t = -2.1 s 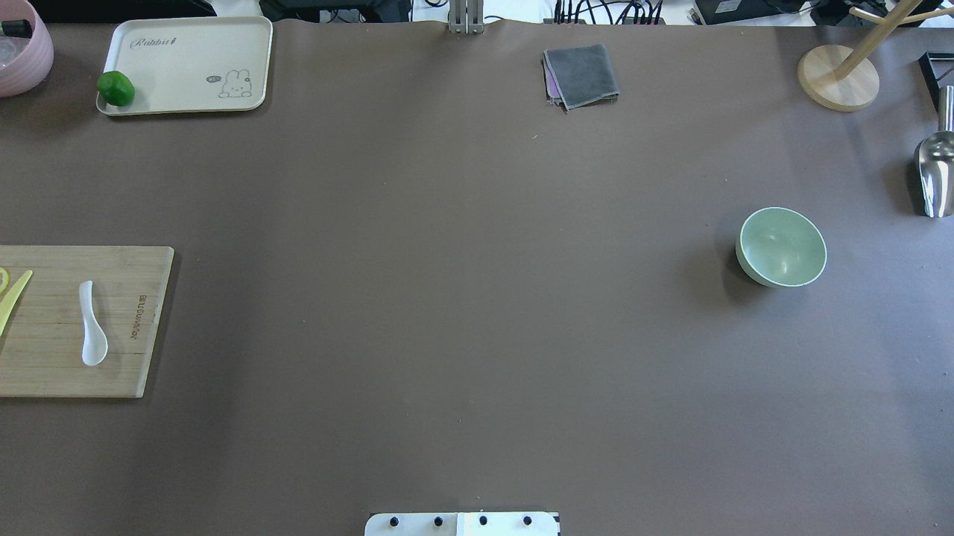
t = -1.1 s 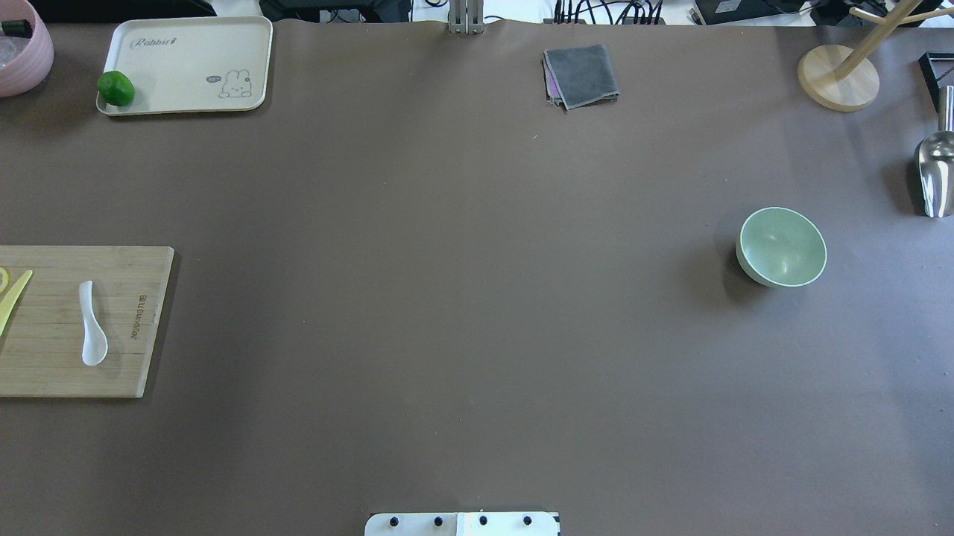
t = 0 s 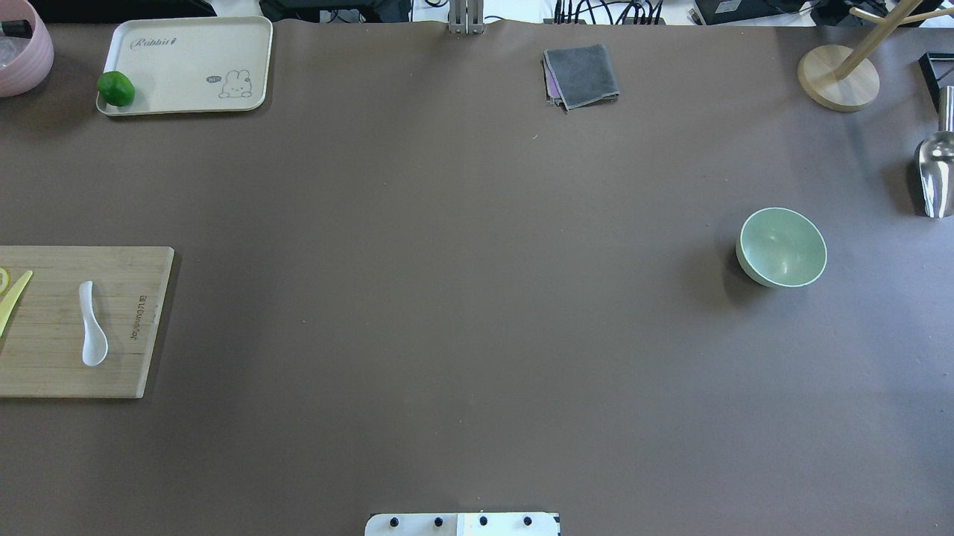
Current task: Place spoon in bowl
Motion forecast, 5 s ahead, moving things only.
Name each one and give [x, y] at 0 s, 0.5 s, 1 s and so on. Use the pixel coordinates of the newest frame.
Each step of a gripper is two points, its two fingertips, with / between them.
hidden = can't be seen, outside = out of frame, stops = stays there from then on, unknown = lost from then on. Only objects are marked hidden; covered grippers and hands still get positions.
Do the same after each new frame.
light green bowl: [781, 247] [781, 247] [781, 247] [781, 247] [781, 247] [773, 245] [694, 243] [551, 244] [460, 258] [447, 264] [447, 264]
robot's left gripper: outside outside outside outside outside outside outside outside outside outside [0, 218]/[55, 207]
robot's right gripper: outside [910, 189]/outside [823, 212]/[875, 219] [805, 223]/[838, 231] [803, 231]/[830, 238] [807, 251]/[824, 254] [767, 231]/[770, 231] [604, 238]/[606, 239] [489, 273]/[492, 274] [468, 252]/[501, 267] [569, 154]/[627, 170]

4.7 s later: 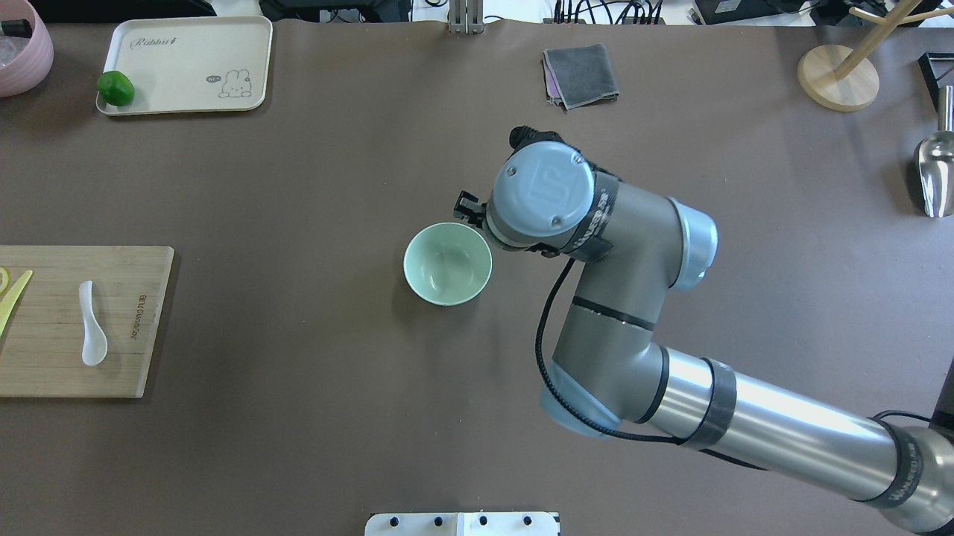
white soup spoon: [92, 326] [92, 326] [92, 326] [92, 326] [92, 326] [93, 325] [115, 313] [231, 270] [357, 248] [416, 250] [437, 250]
robot's left gripper: outside/[0, 173] [11, 248]/[67, 233] [31, 309]/[84, 292] [60, 314]/[97, 302] [72, 319]/[106, 307] [95, 312]/[107, 308] [116, 300]/[125, 297] [226, 242]/[235, 239] [369, 234]/[377, 230] [427, 243]/[436, 238] [408, 252]/[453, 228]
robot's right gripper: [482, 221]/[527, 240] [637, 129]/[697, 139] [848, 113]/[908, 112] [912, 120]/outside [918, 125]/outside [921, 127]/outside [929, 136]/outside outside outside stops

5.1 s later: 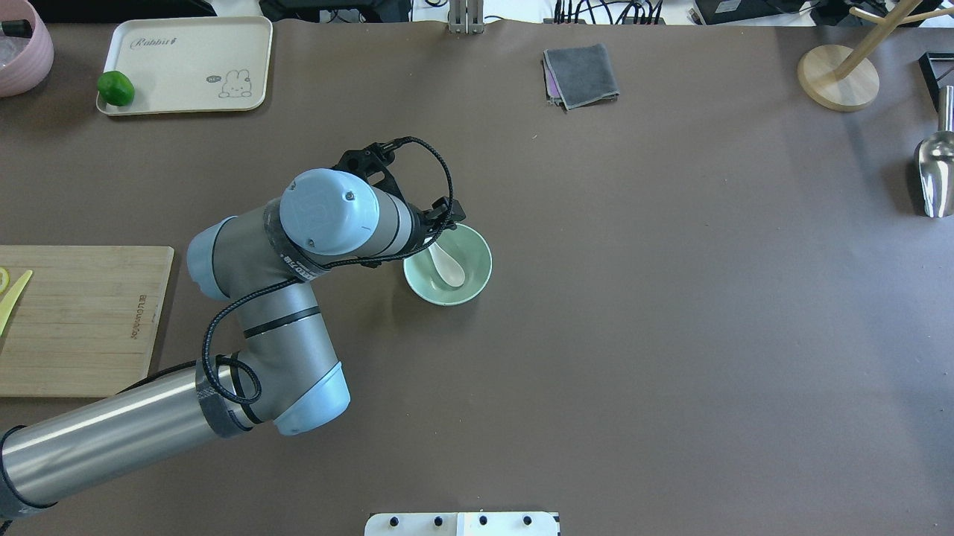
robot's left gripper: [405, 251]/[451, 226] [275, 227]/[332, 216] outside/[64, 198] outside outside outside stops

